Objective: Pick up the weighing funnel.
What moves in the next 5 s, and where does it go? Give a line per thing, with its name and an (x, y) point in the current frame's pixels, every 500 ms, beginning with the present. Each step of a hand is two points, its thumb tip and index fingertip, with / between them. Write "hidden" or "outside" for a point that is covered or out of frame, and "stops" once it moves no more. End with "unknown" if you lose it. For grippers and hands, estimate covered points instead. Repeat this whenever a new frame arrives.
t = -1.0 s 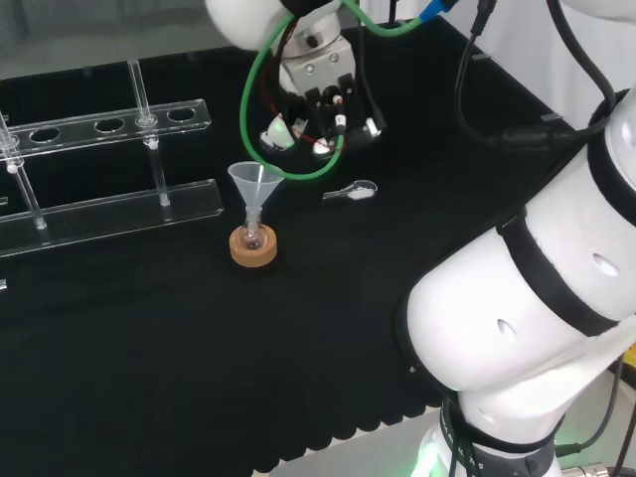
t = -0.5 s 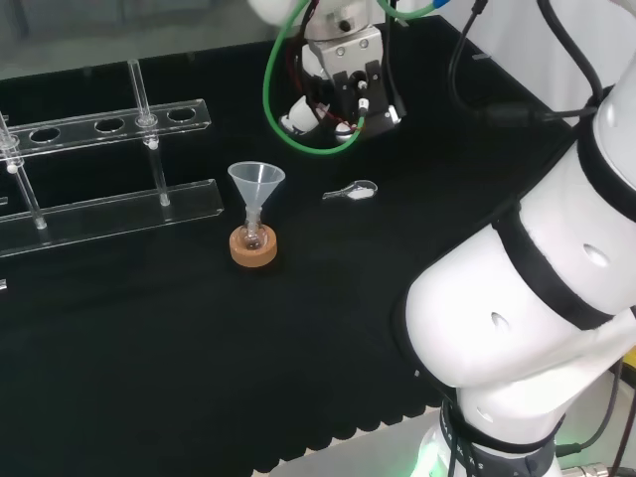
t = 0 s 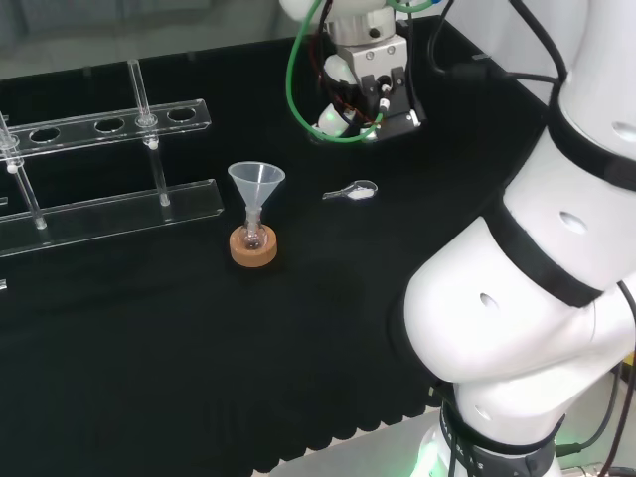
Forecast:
five-fingered robot hand: (315, 137)/(355, 121) (330, 138)/(366, 123) (333, 177)/(367, 158) (337, 195)/(368, 174) (344, 204)/(371, 182) (348, 205)/(371, 183) (352, 205)/(370, 183) (357, 205)/(370, 184) stops

